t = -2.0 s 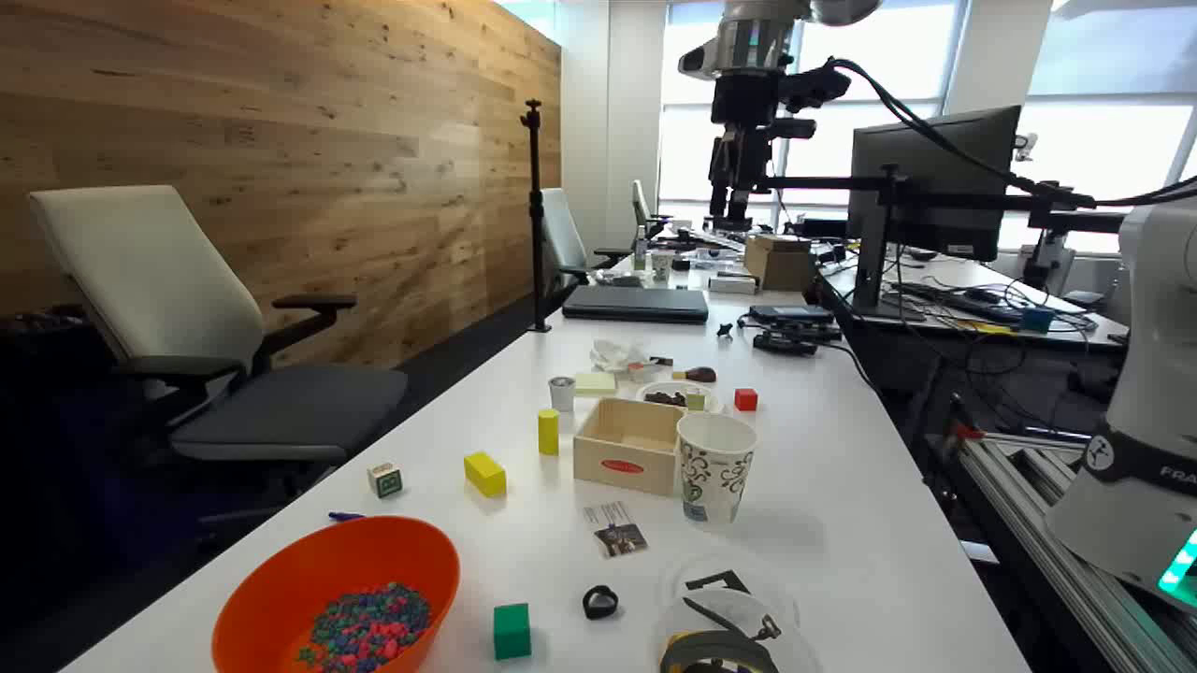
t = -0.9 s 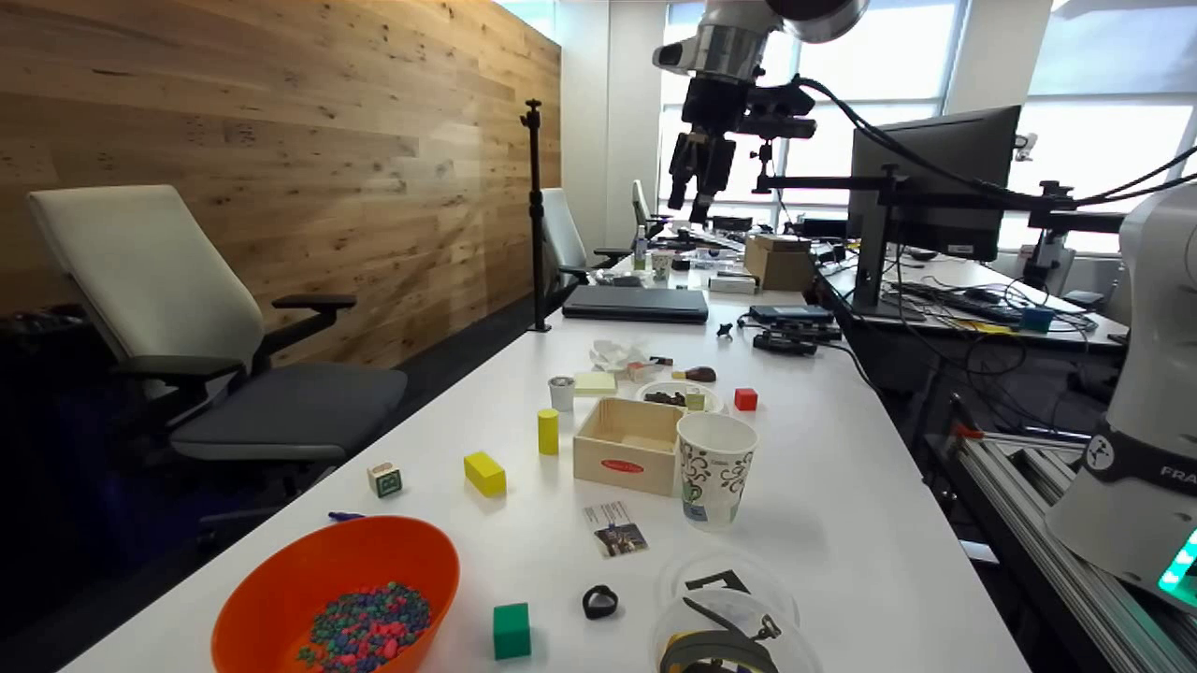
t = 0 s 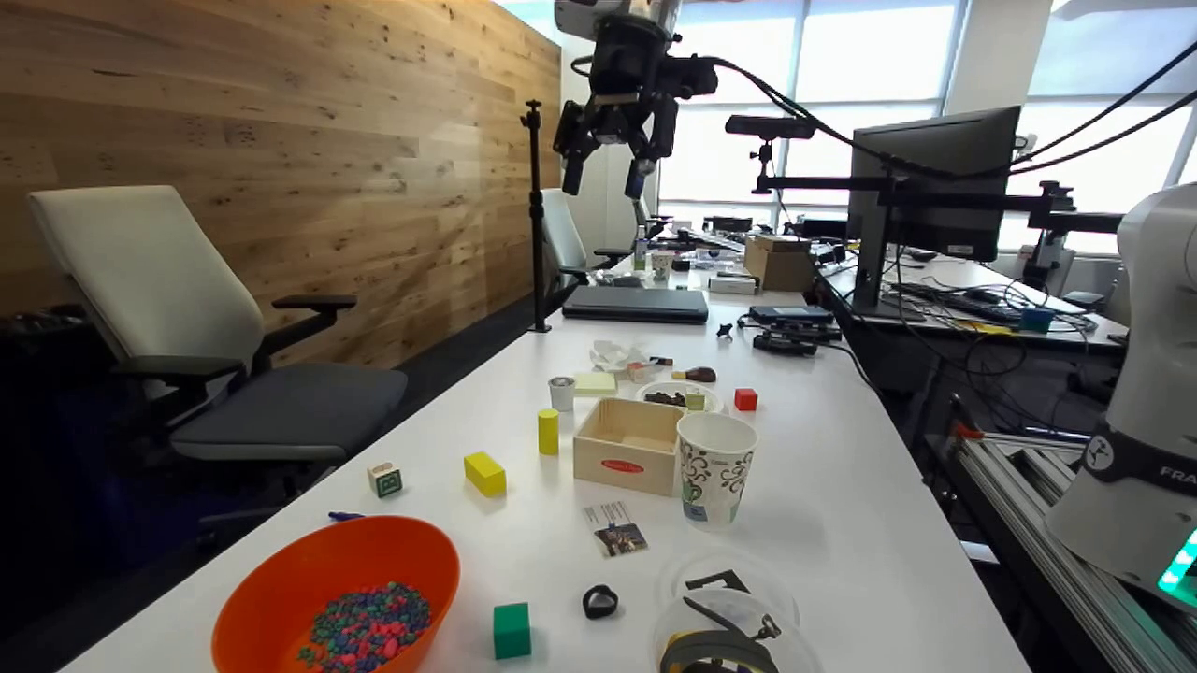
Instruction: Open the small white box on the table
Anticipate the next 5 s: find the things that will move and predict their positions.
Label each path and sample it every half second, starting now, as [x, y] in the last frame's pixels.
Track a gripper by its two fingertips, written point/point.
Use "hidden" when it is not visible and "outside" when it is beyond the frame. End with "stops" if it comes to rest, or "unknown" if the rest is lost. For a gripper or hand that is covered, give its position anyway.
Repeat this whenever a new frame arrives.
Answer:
gripper: [573, 195]/[629, 199] [519, 233]/[576, 239] [455, 248]/[511, 265] [454, 245]/[509, 262] [411, 287]/[460, 298] [411, 307]/[459, 316] [405, 386]/[462, 389] [372, 461]/[418, 480] [376, 485]/[425, 503] [408, 553]/[479, 564] [400, 638]/[472, 671]

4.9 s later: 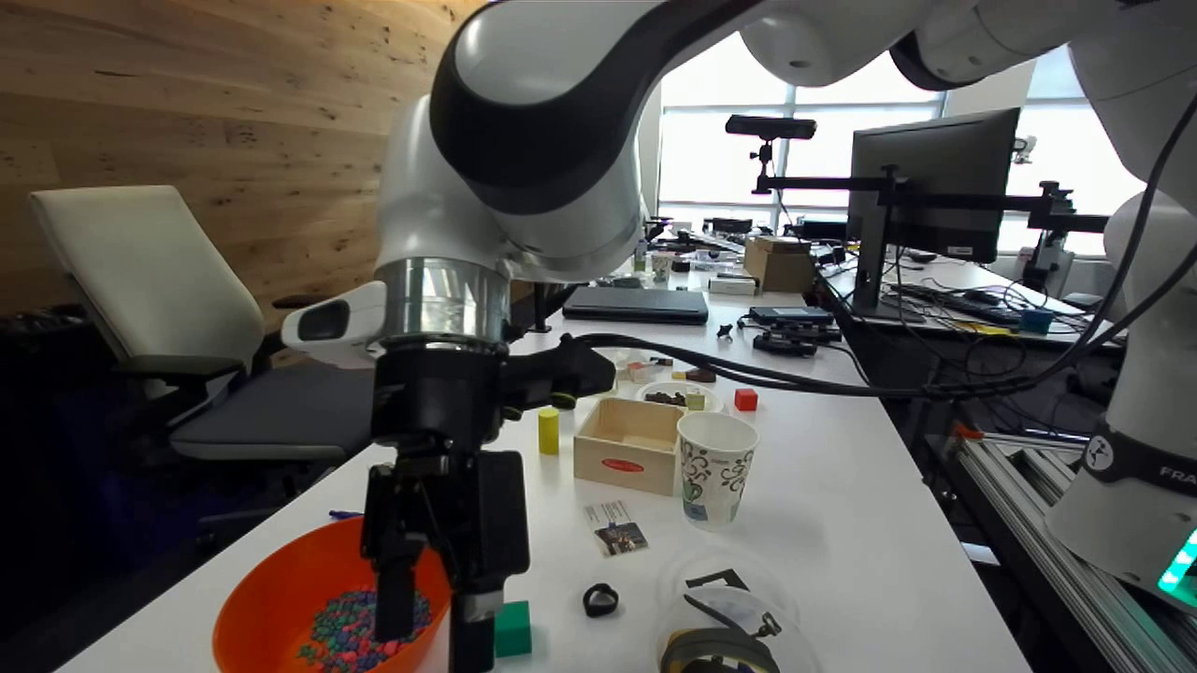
gripper: [400, 635]/[471, 668] [413, 641]/outside [453, 646]/[523, 671] [450, 643]/[512, 670] [450, 658]/outside [453, 662]/outside [455, 660]/outside [459, 671]/outside outside outside outside

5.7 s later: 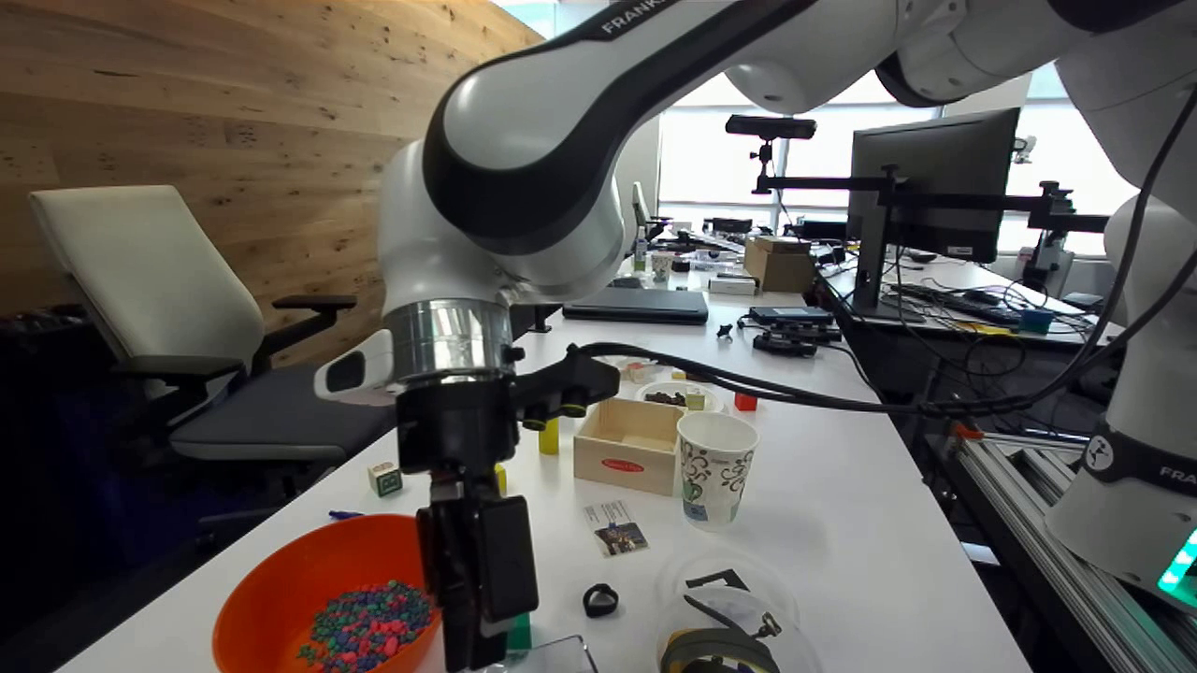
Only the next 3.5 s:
orange bowl of colorful beads: [337, 606] [337, 606] [332, 606] [315, 606] [299, 608] stops
gripper: [467, 665]/outside [477, 658]/outside [492, 669]/outside [467, 614]/[486, 648] [460, 593]/[494, 644] [578, 477]/[618, 517] [617, 433]/[632, 474] [619, 432]/[633, 473]

